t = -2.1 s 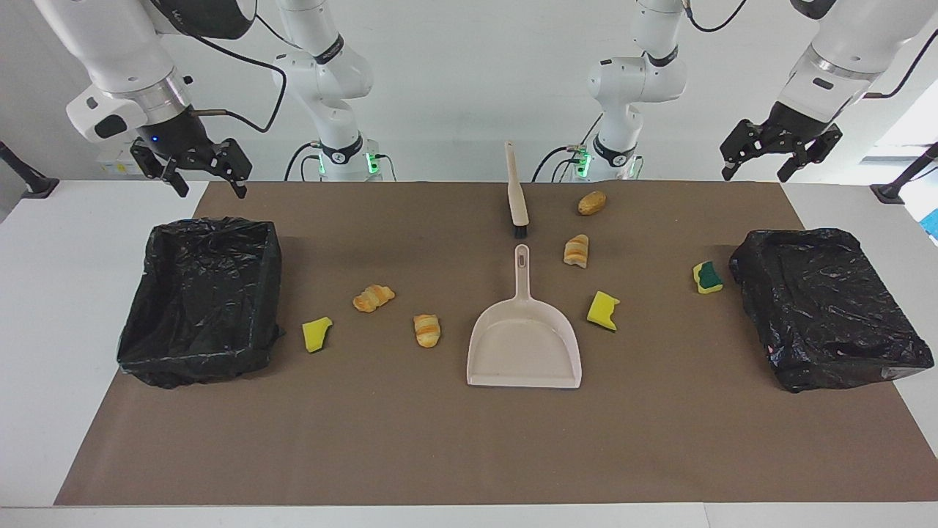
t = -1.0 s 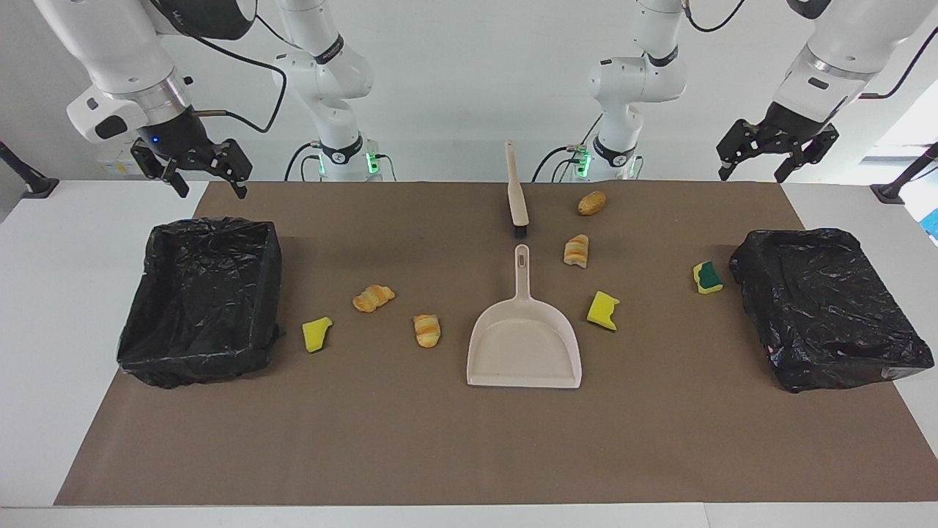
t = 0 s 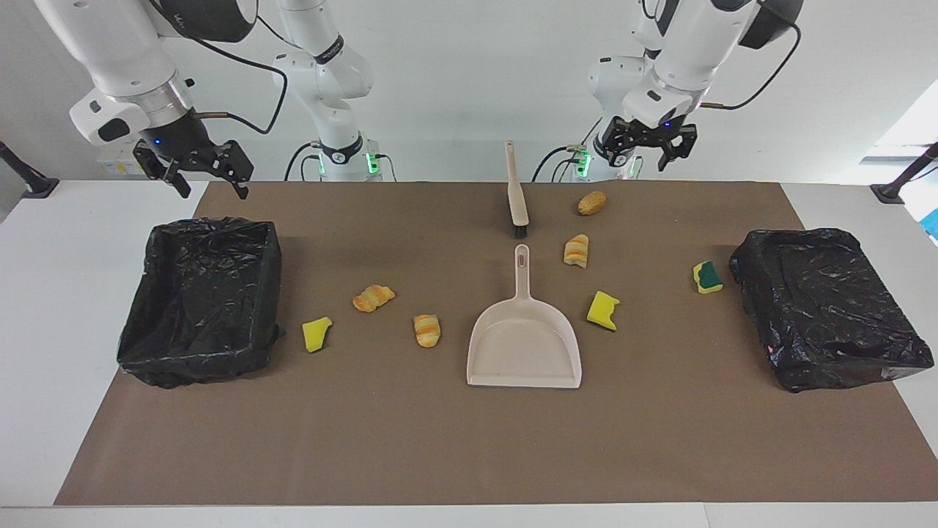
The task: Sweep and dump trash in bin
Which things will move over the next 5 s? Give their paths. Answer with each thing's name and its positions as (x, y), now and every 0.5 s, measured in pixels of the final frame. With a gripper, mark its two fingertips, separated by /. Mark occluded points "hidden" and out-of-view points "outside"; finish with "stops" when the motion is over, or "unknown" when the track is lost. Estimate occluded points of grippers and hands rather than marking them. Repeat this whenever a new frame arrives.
beige hand brush: (516, 195) (516, 195) (516, 195) (516, 195) (516, 195) (516, 195) (517, 196) (539, 196) (585, 178) (596, 164) (588, 172)
robot's left gripper: (611, 163)/(657, 167) (557, 161)/(596, 164) (516, 165)/(552, 164) (496, 161)/(529, 161) (496, 161)/(528, 160) (495, 162)/(527, 161) (506, 167)/(517, 166) (523, 168)/(532, 167) (560, 150)/(569, 145) (556, 143)/(562, 136) (547, 156)/(552, 148)
robot's right gripper: (189, 194)/(243, 196) (202, 195)/(255, 196) (218, 201)/(270, 201) (218, 201)/(270, 200) (219, 201)/(271, 200) (219, 200)/(271, 199) (220, 200)/(271, 199) (216, 206)/(267, 206) (239, 220)/(290, 217) (330, 250)/(379, 253) (404, 266)/(450, 269)

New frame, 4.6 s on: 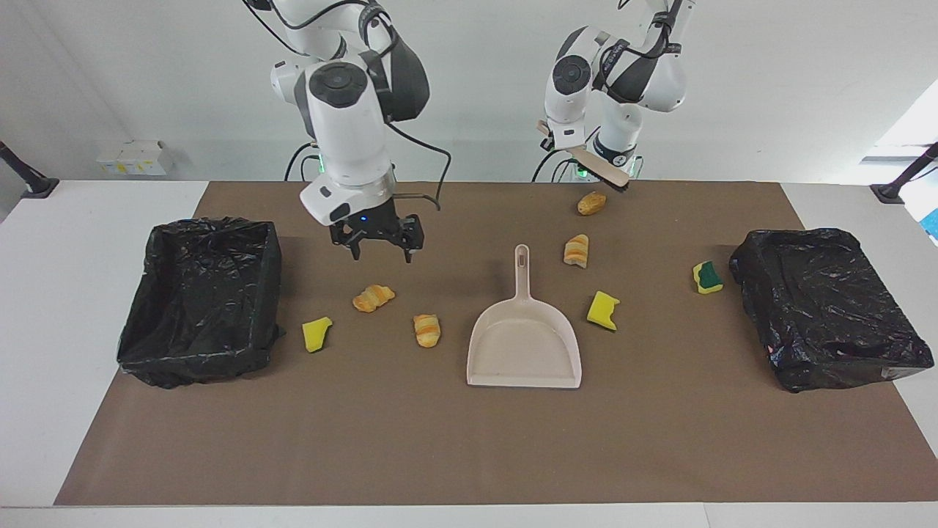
beige hand brush: (595, 163) (585, 175) (581, 205) (603, 229) (635, 247) (680, 253) (713, 256) (724, 255) (700, 259) (654, 264) (637, 231)
pale pink dustpan: (523, 333) (523, 333) (523, 333) (523, 333) (523, 333) (523, 333) (523, 333) (523, 333) (524, 336) (504, 340) (490, 323)
green and yellow sponge piece: (708, 277) (708, 277) (708, 277) (708, 277) (708, 277) (708, 277) (708, 277) (708, 277) (689, 281) (642, 292) (625, 286)
robot's left gripper: (554, 145)/(559, 138) (546, 161)/(551, 153) (543, 191)/(547, 183) (565, 235)/(570, 228) (600, 214)/(607, 207) (659, 215)/(669, 212) (691, 213)/(702, 210) (707, 210)/(718, 207) (691, 216)/(701, 213) (634, 228)/(644, 226) (609, 201)/(619, 200)
robot's right gripper: (362, 257)/(409, 260) (425, 268)/(470, 270) (471, 273)/(515, 271) (484, 272)/(526, 269) (483, 271)/(525, 270) (491, 268)/(532, 266) (506, 272)/(543, 267) (511, 277)/(536, 274) (514, 280)/(527, 279) (487, 278)/(502, 277) (446, 263)/(460, 258)

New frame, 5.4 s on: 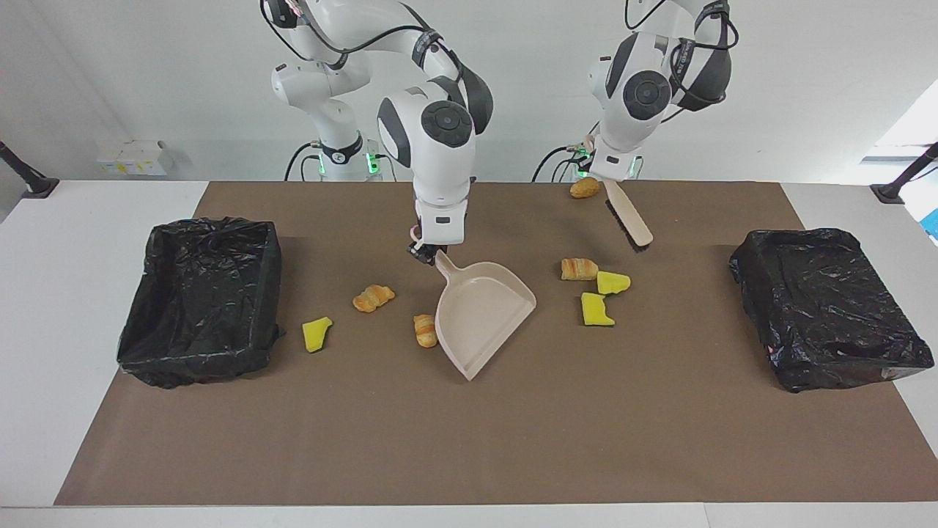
beige hand brush: (624, 207) (597, 158) (582, 140) (577, 138) (573, 152) (577, 178) (590, 221) (601, 252) (589, 266) (552, 264) (527, 256)
pale pink dustpan: (479, 311) (475, 299) (479, 300) (487, 299) (491, 299) (491, 299) (491, 299) (491, 299) (491, 299) (497, 299) (501, 299)
brown oval bread roll: (585, 188) (585, 188) (585, 188) (585, 188) (583, 192) (580, 202) (585, 239) (587, 265) (572, 276) (533, 276) (508, 274)
striped croissant: (579, 268) (579, 268) (579, 268) (579, 268) (579, 268) (579, 268) (579, 268) (570, 277) (553, 284) (517, 289) (497, 293)
green and yellow sponge piece: (613, 282) (613, 282) (613, 282) (613, 282) (613, 282) (613, 282) (613, 282) (609, 290) (590, 307) (558, 318) (540, 318)
yellow sponge piece: (596, 309) (596, 309) (596, 309) (596, 309) (596, 309) (596, 309) (596, 309) (594, 317) (579, 336) (568, 350) (567, 353)
robot's left gripper: (595, 170)/(605, 165) (558, 134)/(565, 126) (543, 124)/(548, 116) (542, 114)/(548, 106) (534, 133)/(539, 125) (538, 163)/(542, 155) (548, 212)/(552, 203) (567, 239)/(572, 232) (561, 240)/(569, 235) (526, 233)/(536, 230) (506, 223)/(516, 222)
robot's right gripper: (430, 262)/(441, 253) (423, 275)/(427, 262) (426, 290)/(426, 277) (437, 297)/(436, 285) (438, 300)/(437, 287) (438, 300)/(437, 287) (438, 300)/(437, 287) (438, 300)/(437, 287) (438, 300)/(437, 287) (447, 298)/(447, 286) (448, 299)/(447, 287)

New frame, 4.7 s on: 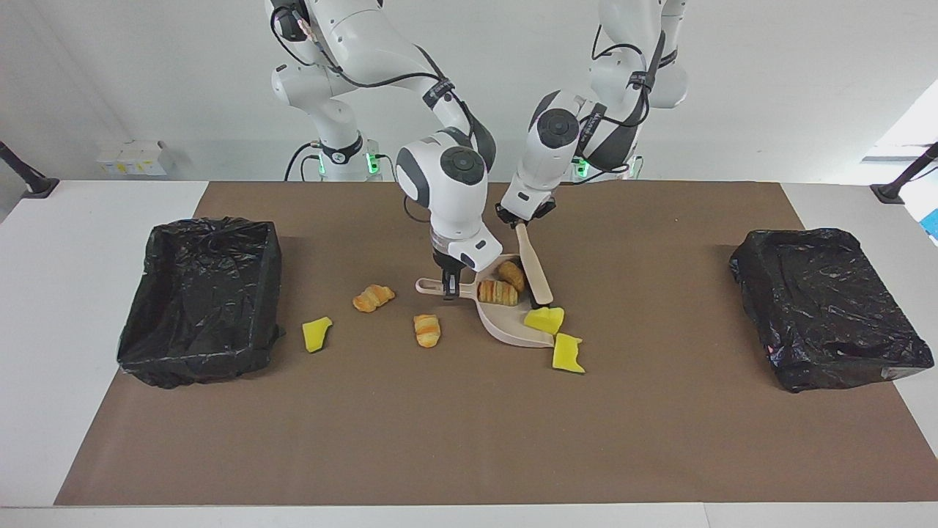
beige hand brush: (531, 260) (525, 252) (552, 265) (586, 300) (617, 345) (598, 330) (558, 301) (538, 278) (533, 275) (525, 267) (546, 245)
pale pink dustpan: (501, 299) (501, 299) (496, 305) (493, 309) (480, 306) (481, 306) (487, 309) (489, 309) (490, 309) (490, 309) (482, 312)
striped croissant: (497, 292) (497, 293) (493, 295) (490, 299) (477, 294) (477, 296) (483, 300) (485, 301) (486, 305) (487, 307) (477, 309)
green and yellow sponge piece: (544, 320) (537, 317) (524, 314) (520, 319) (508, 315) (509, 314) (511, 315) (509, 315) (518, 311) stops
yellow sponge piece: (567, 353) (567, 353) (567, 353) (567, 353) (567, 353) (552, 337) (535, 327) (522, 322) (507, 326) (503, 328) (496, 330)
robot's left gripper: (513, 227)/(522, 225) (513, 211)/(523, 211) (551, 224)/(562, 226) (608, 261)/(619, 266) (647, 314)/(658, 319) (622, 294)/(632, 299) (578, 266)/(587, 271) (555, 241)/(565, 246) (546, 236)/(557, 241) (530, 229)/(541, 232) (544, 199)/(556, 200)
robot's right gripper: (448, 299)/(448, 287) (448, 299)/(447, 287) (442, 293)/(444, 282) (438, 293)/(441, 281) (425, 286)/(428, 275) (427, 287)/(429, 276) (433, 300)/(435, 289) (435, 300)/(437, 289) (435, 300)/(437, 289) (435, 300)/(437, 289) (427, 305)/(429, 293)

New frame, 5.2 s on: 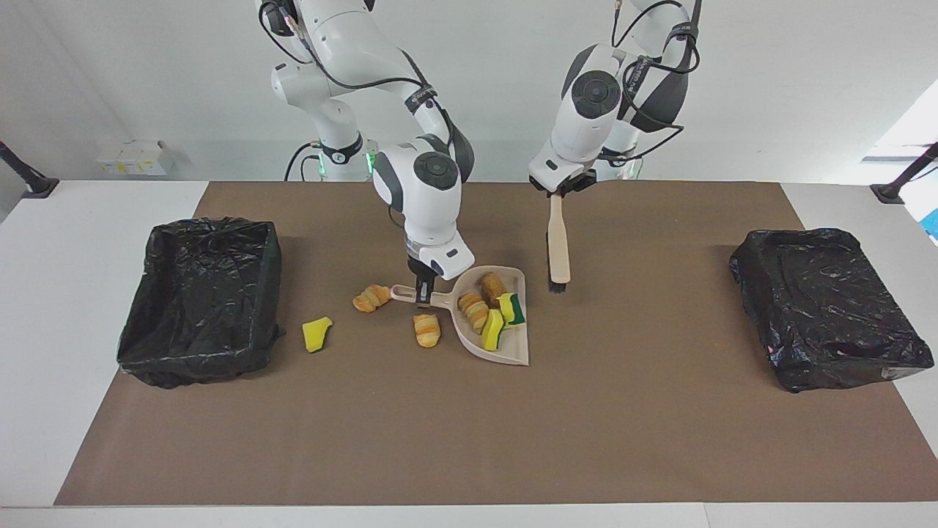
beige hand brush: (557, 238) (543, 214) (509, 201) (503, 209) (501, 214) stops
pale pink dustpan: (479, 312) (433, 309) (360, 302) (279, 287) (206, 267) (154, 263) (155, 265) (164, 257) (230, 270) (307, 303) (378, 320)
brown oval bread roll: (494, 287) (452, 281) (383, 271) (306, 257) (236, 241) (205, 248) (245, 267) (251, 243) hidden (251, 243) (251, 243)
striped croissant: (473, 309) (429, 303) (355, 296) (275, 282) (205, 264) (169, 267) (214, 286) (237, 265) hidden (233, 265) (233, 265)
green and yellow sponge piece: (511, 308) (468, 305) (394, 300) (313, 286) (243, 267) (202, 279) (224, 318) (221, 317) hidden (221, 315) (221, 315)
yellow sponge piece: (492, 330) (446, 327) (368, 322) (286, 308) (216, 290) (173, 295) (200, 323) (201, 322) (191, 330) stops
robot's left gripper: (549, 195)/(560, 195) (531, 175)/(541, 174) (496, 169)/(505, 169) (493, 177)/(502, 176) (490, 182)/(499, 181) (485, 194)/(504, 194) (505, 230)/(544, 229) (583, 238)/(629, 237) (635, 194)/(685, 194) (670, 177)/(722, 177) (691, 164)/(744, 163)
robot's right gripper: (422, 307)/(423, 295) (374, 296)/(377, 283) (289, 290)/(294, 276) (198, 280)/(204, 265) (124, 260)/(129, 246) (55, 244)/(63, 229) (79, 231)/(88, 216) (76, 212)/(86, 198) (147, 226)/(160, 214) (252, 238)/(269, 231) (350, 249)/(367, 245)

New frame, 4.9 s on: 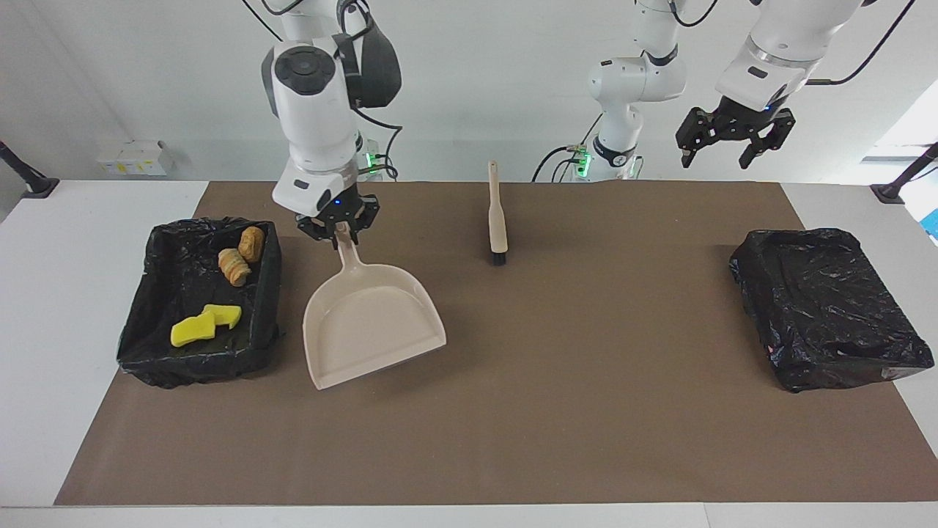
pale pink dustpan: (369, 318) (435, 332) (491, 347) (498, 349) (500, 349) (500, 349) (500, 349) (500, 349) (503, 351) (538, 355) (555, 339)
robot's left gripper: (689, 163)/(742, 164) (697, 168)/(751, 168) (702, 164)/(756, 164) (702, 164)/(756, 164) (701, 163)/(755, 163) (652, 200)/(704, 200) (532, 259)/(577, 260) (479, 294)/(518, 295) (492, 304)/(506, 304) (533, 307)/(547, 308) (596, 290)/(608, 299)
robot's right gripper: (337, 247)/(354, 242) (429, 261)/(444, 259) (480, 284)/(494, 284) (480, 293)/(514, 294) (412, 279)/(459, 275) (317, 275)/(370, 267) (219, 257)/(278, 252) (193, 204)/(250, 203) (211, 195)/(263, 194) (212, 195)/(265, 194) (288, 199)/(338, 191)

